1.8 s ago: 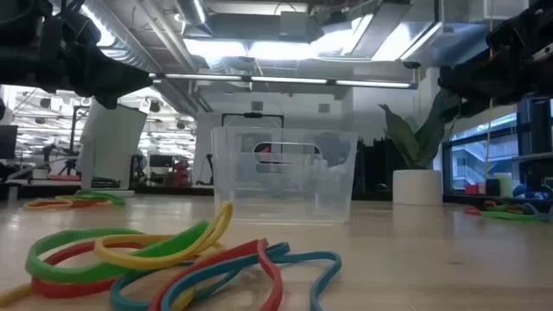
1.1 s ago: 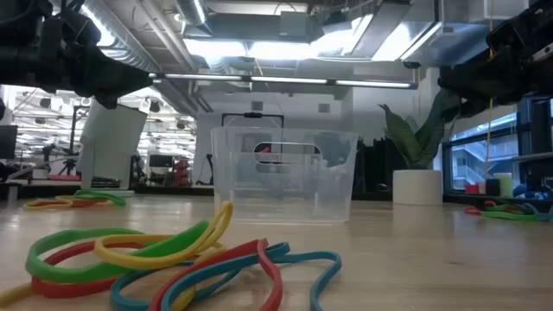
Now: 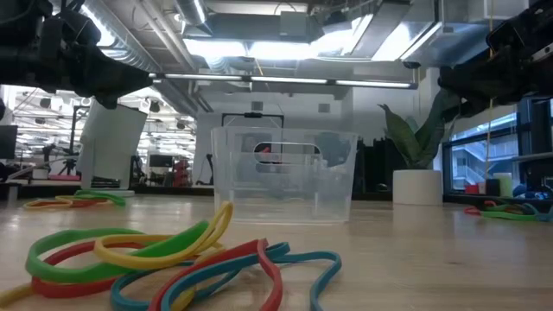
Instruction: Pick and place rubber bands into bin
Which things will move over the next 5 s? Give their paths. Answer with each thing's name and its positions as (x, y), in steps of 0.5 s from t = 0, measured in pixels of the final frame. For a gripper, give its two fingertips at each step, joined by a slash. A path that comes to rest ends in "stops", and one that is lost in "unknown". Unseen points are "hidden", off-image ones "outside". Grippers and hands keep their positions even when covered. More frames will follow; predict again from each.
small black block: (275, 192) (275, 192) (275, 192) (275, 192) (275, 192) (275, 192) (275, 192) (275, 192) (272, 145) (271, 103) (268, 133)
robot's right gripper: (440, 83)/(438, 85) (440, 72)/(438, 74) (416, 62)/(416, 62) (318, 69)/(318, 70) (260, 109)/(263, 110) (264, 164)/(276, 165) (268, 190)/(282, 190) (274, 191)/(274, 191) (267, 148)/(267, 148) (273, 92)/(273, 92) (267, 130)/(267, 130)

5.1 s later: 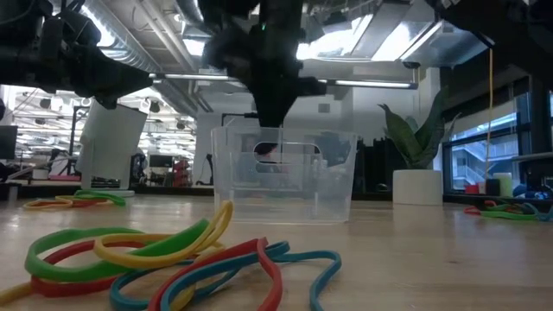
small black block: (268, 143) (270, 189) (271, 189) (273, 170) (274, 194) (274, 200) stops
robot's left gripper: (151, 82)/(148, 78) (151, 82)/(148, 77) (151, 82)/(148, 77) (151, 82)/(148, 77) (151, 82)/(148, 77) (151, 82)/(148, 76) (151, 64)/(148, 58) (175, 52)/(174, 46) (208, 26)/(209, 24) (212, 49)/(212, 48) (168, 93)/(170, 92)
robot's right gripper: (268, 143)/(268, 143) (272, 187)/(272, 187) (273, 185)/(278, 185) (271, 159)/(284, 160) (274, 158)/(287, 159) (312, 148)/(313, 148) (350, 102)/(350, 102) (429, 94)/(428, 94) (435, 110)/(435, 111) (436, 111)/(435, 112) (433, 107)/(433, 108)

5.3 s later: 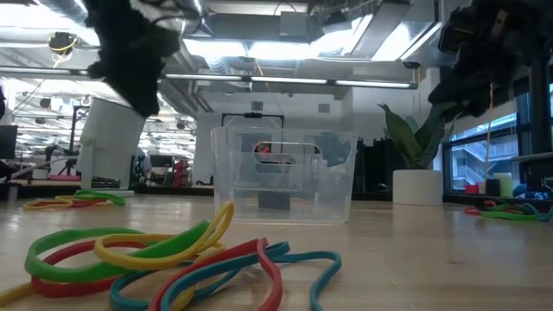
yellow rubber band: (60, 204) (60, 204) (60, 204) (60, 204) (59, 204) (55, 197) (62, 170) (88, 126) (111, 105) (131, 97) (118, 113)
red rubber band: (71, 203) (71, 203) (71, 203) (71, 203) (71, 203) (70, 203) (68, 202) (66, 195) (78, 182) (113, 172) (107, 178)
robot's left gripper: (145, 120)/(153, 119) (97, 150)/(107, 149) (40, 183)/(51, 182) (54, 188)/(61, 189) (49, 210)/(55, 211) (42, 215)/(43, 215) (57, 139)/(57, 139) (95, 73)/(96, 73) (133, 49)/(133, 49) (149, 37)/(149, 37) (127, 55)/(127, 55)
robot's right gripper: (429, 102)/(429, 104) (426, 106)/(426, 107) (430, 111)/(429, 111) (429, 110)/(428, 111) (424, 105)/(424, 106) (423, 105)/(422, 106) (422, 105)/(422, 106) (422, 105)/(422, 106) (422, 105)/(422, 106) (419, 100)/(419, 101) (417, 97)/(417, 98)

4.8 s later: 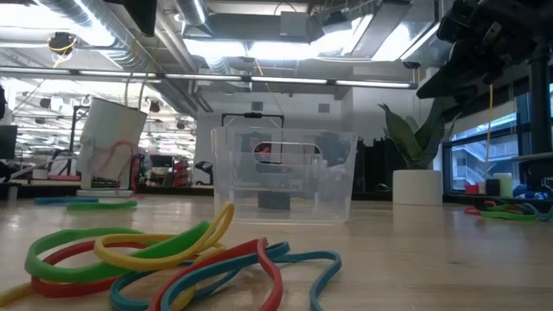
yellow rubber band: (136, 93) (92, 140) (57, 174) (33, 186) (28, 193) (21, 196) stops
red rubber band: (117, 168) (97, 190) (96, 200) (96, 200) (96, 200) (96, 200) (96, 200) (96, 200) (94, 199) (108, 176) (154, 127)
robot's left gripper: (146, 38)/(146, 38) (82, 95)/(82, 95) (55, 146)/(55, 146) (23, 165)/(23, 165) (23, 166)/(27, 169) (11, 161)/(23, 169) (83, 182)/(96, 184) (69, 200)/(79, 204) (66, 211)/(66, 211) (78, 162)/(78, 162) (159, 88)/(159, 88)

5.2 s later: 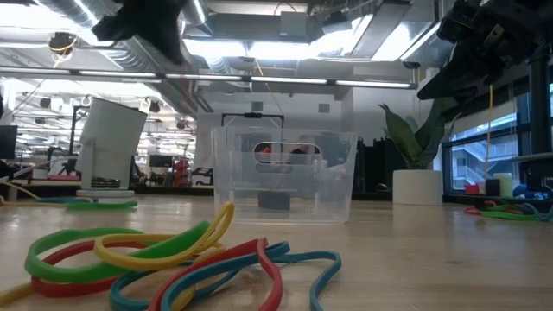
red rubber band: (173, 108) (257, 102) (292, 204) stops
robot's left gripper: (181, 63)/(181, 63) (259, 8)/(259, 8) (281, 72)/(281, 72) (283, 143)/(283, 143) (270, 123)/(270, 123) (213, 90)/(213, 90) (170, 83)/(170, 83) (156, 65)/(156, 65) stops
robot's right gripper: (418, 98)/(418, 99) (418, 98)/(418, 99) (418, 98)/(418, 99) (418, 99)/(418, 99) (418, 99)/(418, 99) (417, 95)/(417, 96) (391, 63)/(391, 63) (547, 83)/(547, 84) outside outside outside

